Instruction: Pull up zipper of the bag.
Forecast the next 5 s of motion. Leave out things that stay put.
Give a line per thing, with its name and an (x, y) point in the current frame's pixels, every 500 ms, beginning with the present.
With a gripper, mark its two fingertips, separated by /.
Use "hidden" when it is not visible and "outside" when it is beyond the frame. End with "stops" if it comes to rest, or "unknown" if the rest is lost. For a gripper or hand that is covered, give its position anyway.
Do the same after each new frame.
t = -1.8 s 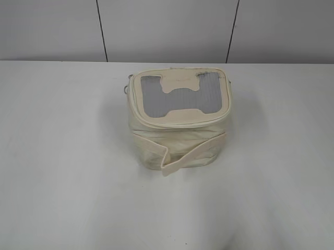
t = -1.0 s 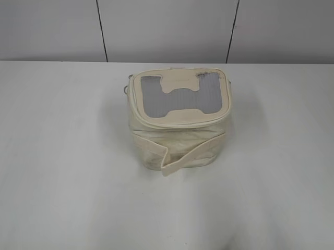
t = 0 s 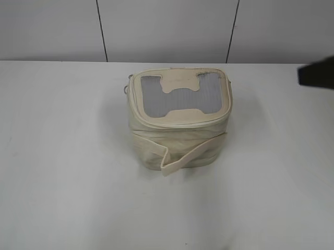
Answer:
metal ring zipper pull: (127, 86) (127, 86) (127, 86) (127, 86) (127, 86) (127, 86) (127, 86) (128, 84) (128, 84) (127, 84) (118, 92)
robot's left gripper: outside outside outside outside/(10, 84) (73, 69)/(86, 81) (111, 80)/(117, 96) (120, 74)/(125, 87) (124, 77)/(129, 90) (131, 87)/(134, 95) (128, 91)/(128, 92) (109, 102)/(109, 102)
robot's right gripper: (296, 67)/(316, 60) (176, 49)/(182, 44) (154, 72)/(162, 66) (160, 76)/(161, 75) (160, 76)/(161, 75) stops

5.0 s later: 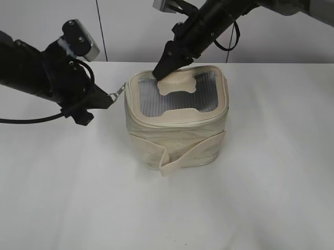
metal ring zipper pull: (117, 93) (150, 111) (183, 129) (193, 138) (187, 140) (187, 140) (187, 140) (188, 139) (188, 138) (187, 137) (186, 136)
robot's left gripper: (109, 105)/(110, 106) (126, 140)/(126, 141) (182, 149)/(182, 150) (202, 177)/(210, 190) (122, 128)/(135, 138) (154, 44)/(163, 49) (193, 61)/(200, 67) (192, 70)/(198, 75) (194, 74)/(195, 74) stops
robot's right gripper: (157, 75)/(158, 75) (156, 75)/(157, 75) (157, 75)/(158, 75) (155, 73)/(165, 72) (221, 35)/(230, 39) (249, 93)/(258, 94) (250, 102)/(260, 101) (247, 98)/(257, 98) (233, 103)/(242, 102) (214, 107)/(223, 103) (212, 100)/(213, 100)

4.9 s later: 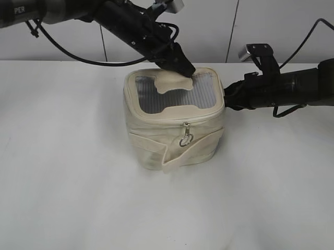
metal ring zipper pull: (186, 136) (186, 137) (186, 137) (186, 137) (187, 137) (189, 138) (188, 139) (182, 140) (180, 139) stops
metal ring zipper pull: hidden hidden hidden hidden hidden (231, 110) (225, 138) (189, 139) (188, 138) stops
robot's left gripper: (192, 74)/(193, 74) (192, 74)/(193, 75) (192, 74)/(193, 75) (192, 74)/(193, 75) (192, 74)/(193, 75) (193, 73)/(194, 74) (195, 74)/(196, 74) (198, 75)/(199, 76) (190, 55)/(197, 57) (151, 40)/(159, 43) outside/(1, 73)
robot's right gripper: (212, 99)/(213, 99) (212, 104)/(213, 104) (209, 109)/(222, 105) (209, 101)/(220, 97) (219, 104)/(219, 104) (236, 126)/(236, 126) (230, 158)/(230, 158) (173, 160)/(174, 160) (186, 170)/(204, 160) (235, 162)/(256, 157) (307, 201)/outside

